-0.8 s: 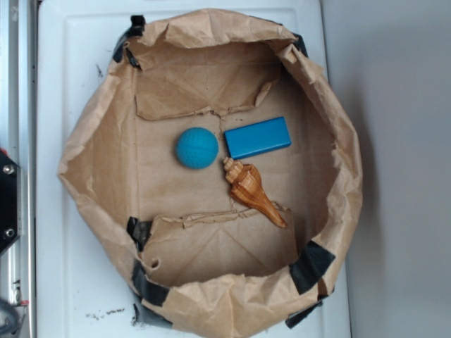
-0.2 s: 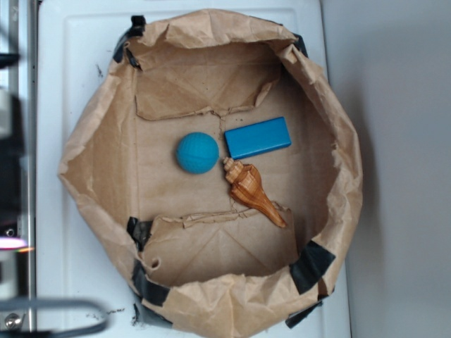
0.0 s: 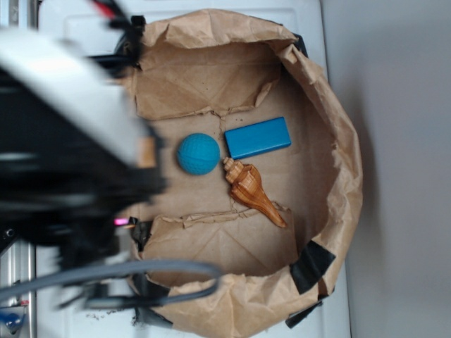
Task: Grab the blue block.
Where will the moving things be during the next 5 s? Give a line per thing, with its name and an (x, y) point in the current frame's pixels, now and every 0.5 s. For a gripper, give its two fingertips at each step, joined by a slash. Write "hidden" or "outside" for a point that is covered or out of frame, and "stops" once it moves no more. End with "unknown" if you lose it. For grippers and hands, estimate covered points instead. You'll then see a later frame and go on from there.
teal dimpled ball: (198, 154) (198, 152) (198, 151) (199, 151) (199, 151) (199, 151) (199, 151) (199, 151) (199, 151) (190, 153) (188, 153)
brown spiral seashell: (252, 190) (252, 190) (252, 190) (252, 190) (252, 190) (252, 190) (252, 190) (252, 190) (249, 192) (236, 195) (232, 195)
black robot gripper: (116, 127)/(121, 223) (200, 115)/(203, 204) (232, 113)/(234, 196) (254, 121)/(257, 194) (273, 130)/(280, 194) (274, 133)/(290, 191) (262, 121)/(278, 178) (249, 108)/(267, 166) (238, 106)/(255, 163) (243, 118)/(258, 171) (250, 124)/(265, 177)

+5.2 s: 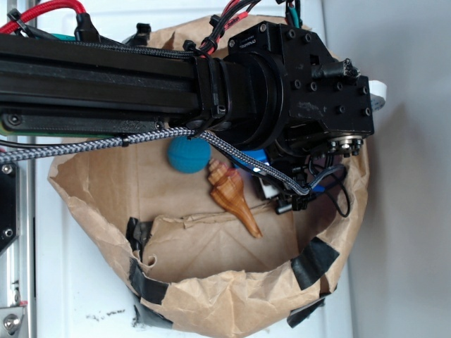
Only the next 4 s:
blue rectangular block: (260, 146) (260, 147) (259, 144) (259, 144) (259, 144) (259, 145) (260, 147) (259, 150) (251, 157)
black robot gripper: (252, 125)/(266, 179) (256, 129)/(268, 169) (251, 130)/(259, 162) (249, 120)/(263, 161) (247, 111)/(266, 161) (253, 121)/(270, 173) (259, 125)/(274, 173) (262, 129)/(273, 170) (252, 126)/(266, 177)

